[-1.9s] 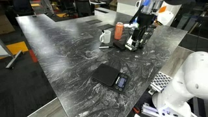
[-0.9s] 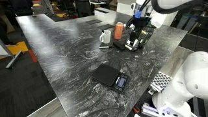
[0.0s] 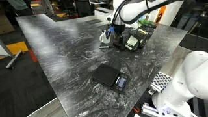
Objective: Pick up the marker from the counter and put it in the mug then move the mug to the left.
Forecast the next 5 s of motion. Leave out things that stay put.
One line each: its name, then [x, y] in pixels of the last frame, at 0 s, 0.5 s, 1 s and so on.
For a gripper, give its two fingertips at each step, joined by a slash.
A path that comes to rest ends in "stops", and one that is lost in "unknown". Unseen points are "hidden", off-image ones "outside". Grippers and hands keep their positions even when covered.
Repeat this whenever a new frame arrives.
grey marker with black cap: [106, 47] [106, 47] [106, 47] [106, 47] [106, 47] [106, 47] [106, 46] [107, 46] [105, 39] [103, 32] [101, 23]
gripper: [116, 40]/[119, 47] [112, 42]/[116, 48] [109, 41]/[113, 46] [105, 43]/[108, 48] [104, 45]/[107, 49] [105, 45]/[107, 47] [106, 46]/[107, 46] [107, 46]/[107, 47] [106, 41]/[106, 41] [104, 31]/[104, 32] [101, 22]/[100, 22]

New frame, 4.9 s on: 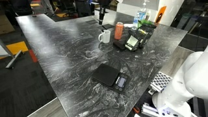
grey marker with black cap: [100, 24] [101, 22] [100, 18] [102, 19] [105, 20] [105, 24] [105, 31] [104, 34] stops
gripper: [101, 23]/[101, 24] [102, 22]/[102, 22] [100, 17]/[99, 17] [103, 14]/[102, 15] [105, 20]/[104, 20] [106, 24]/[105, 25] [106, 28]/[105, 28] [106, 29]/[104, 29] [109, 27]/[103, 28] [114, 25]/[108, 27] [110, 27]/[104, 29]

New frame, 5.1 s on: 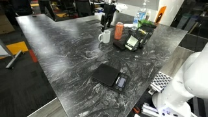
grey marker with black cap: [104, 34] [104, 34] [104, 34] [104, 34] [104, 34] [104, 34] [104, 34] [104, 34] [103, 36] [98, 39] [94, 42]
white mug: [105, 36] [105, 36] [105, 36] [105, 36] [105, 36] [105, 36] [105, 36] [104, 36] [103, 38] [99, 41] [94, 44]
gripper: [108, 27]/[104, 30] [105, 28]/[104, 32] [100, 30]/[103, 34] [100, 30]/[103, 34] [100, 29]/[105, 34] [99, 33]/[105, 36] [99, 36]/[103, 38] [100, 37]/[101, 38] [99, 38]/[100, 39] [93, 43]/[94, 44] [88, 48]/[89, 48]

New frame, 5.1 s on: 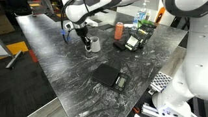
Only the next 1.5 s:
gripper: [88, 48]/[89, 49] [88, 48]/[89, 49] [89, 48]/[90, 50] [86, 39]/[89, 45]

